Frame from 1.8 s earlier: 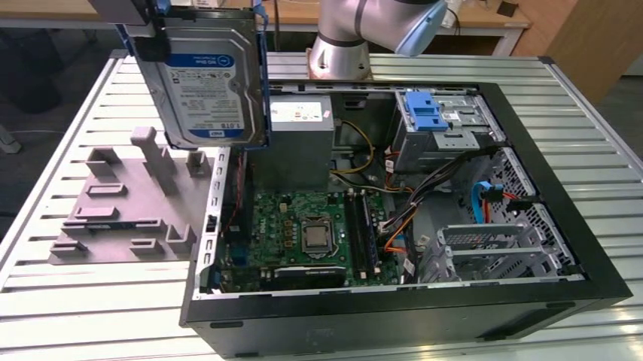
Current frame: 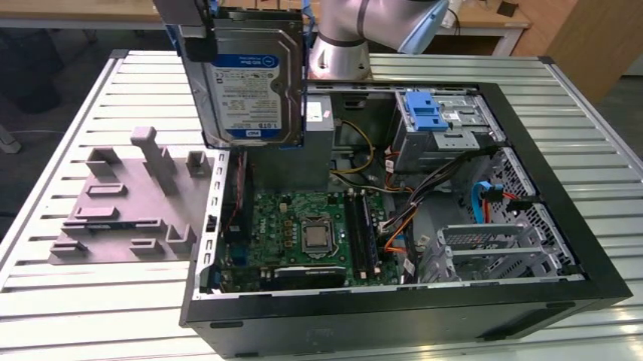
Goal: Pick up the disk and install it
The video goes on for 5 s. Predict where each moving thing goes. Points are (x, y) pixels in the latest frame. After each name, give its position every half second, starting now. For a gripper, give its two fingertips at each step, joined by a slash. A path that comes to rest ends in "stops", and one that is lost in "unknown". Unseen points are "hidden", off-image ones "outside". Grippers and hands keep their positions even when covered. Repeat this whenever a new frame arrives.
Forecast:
hard drive in blue caddy: (248, 80) (262, 81) (275, 81) (287, 81) (299, 81) (309, 81) (319, 81) (329, 81) (340, 82) (351, 82) (361, 82)
gripper: (213, 41)/(208, 58) (226, 41)/(222, 58) (239, 41)/(236, 58) (251, 41)/(249, 58) (263, 42)/(262, 58) (275, 42)/(274, 58) (285, 42)/(284, 58) (296, 42)/(295, 59) (306, 42)/(307, 59) (316, 43)/(317, 59) (327, 43)/(329, 59)

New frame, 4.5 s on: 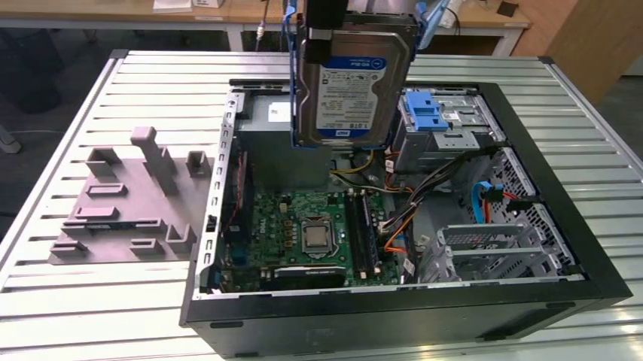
hard drive in blue caddy: (351, 82) (361, 82) (368, 82) (371, 83) (374, 83) (378, 83) (379, 85) (380, 89) (383, 102) (388, 108) (394, 114)
gripper: (316, 43)/(317, 59) (327, 43)/(329, 59) (336, 43)/(338, 59) (343, 43)/(345, 59) (345, 43)/(348, 59) (346, 43)/(349, 59) (346, 43)/(349, 59) (347, 47)/(349, 64) (349, 59)/(352, 77) (353, 68)/(356, 87) (362, 72)/(365, 91)

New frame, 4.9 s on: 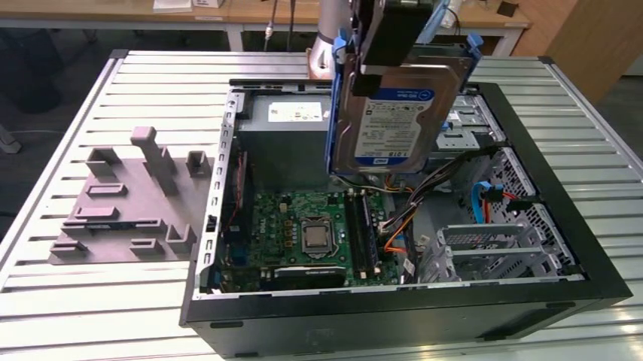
hard drive in blue caddy: (393, 112) (397, 120) (401, 128) (405, 134) (412, 139) (419, 143) (422, 152) (427, 158) (434, 162) (440, 165) (447, 169)
gripper: (360, 71)/(363, 90) (365, 75)/(369, 94) (367, 84)/(371, 104) (369, 94)/(374, 114) (379, 97)/(384, 119) (385, 102)/(391, 124) (388, 110)/(394, 133) (392, 117)/(398, 140) (405, 120)/(411, 143) (414, 123)/(421, 146) (417, 128)/(424, 151)

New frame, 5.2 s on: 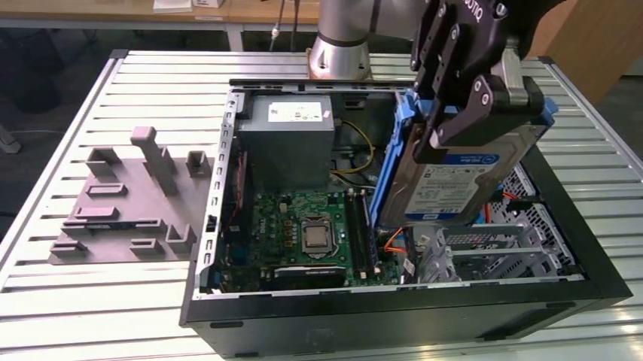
hard drive in blue caddy: (450, 170) (456, 176) (462, 181) (474, 182) (485, 183) (486, 184) (487, 185) (494, 187) (503, 189) (513, 189) (520, 190)
gripper: (418, 131)/(425, 155) (421, 139)/(429, 163) (432, 142)/(441, 166) (448, 143)/(457, 168) (457, 144)/(467, 169) (457, 145)/(467, 169) (458, 147)/(468, 172) (463, 150)/(473, 174) (475, 151)/(486, 175) (487, 152)/(499, 176) (496, 153)/(508, 177)

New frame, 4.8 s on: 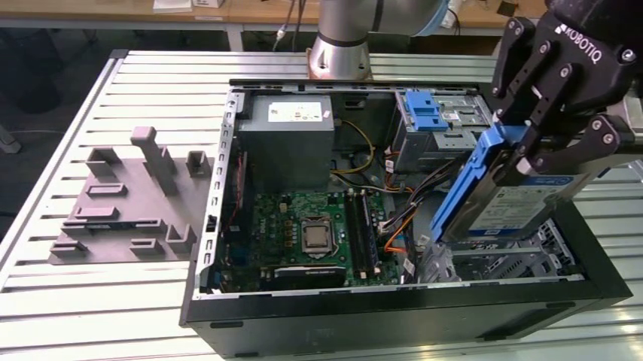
hard drive in blue caddy: (518, 190) (523, 190) (527, 191) (531, 192) (536, 193) (538, 193) (538, 195) (536, 196) (534, 197) stops
gripper: (492, 153)/(505, 177) (501, 154)/(513, 179) (506, 156)/(518, 180) (506, 156)/(519, 180) (512, 156)/(525, 180) (514, 157)/(527, 181) (513, 158)/(525, 182) (511, 159)/(524, 183) (510, 160)/(522, 184) stops

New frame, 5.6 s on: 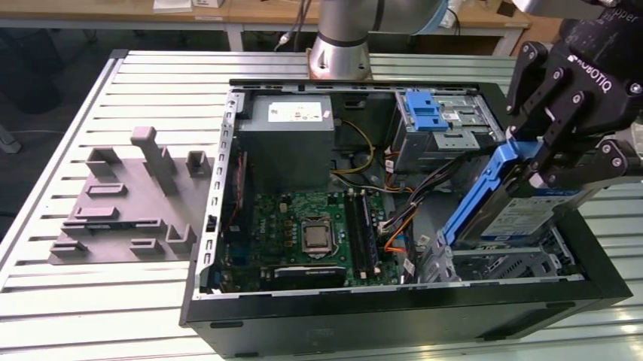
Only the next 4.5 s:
hard drive in blue caddy: (528, 202) (526, 204) (524, 206) (521, 209) (518, 212) (517, 213) (516, 214) (513, 217) (509, 221) (506, 223)
gripper: (505, 165)/(517, 188) (503, 167)/(515, 191) (501, 170)/(512, 194) (499, 174)/(510, 197) (496, 177)/(507, 200) (495, 178)/(506, 201) (494, 180)/(505, 203) (492, 183)/(502, 206) (489, 187)/(499, 209) (486, 191)/(496, 213)

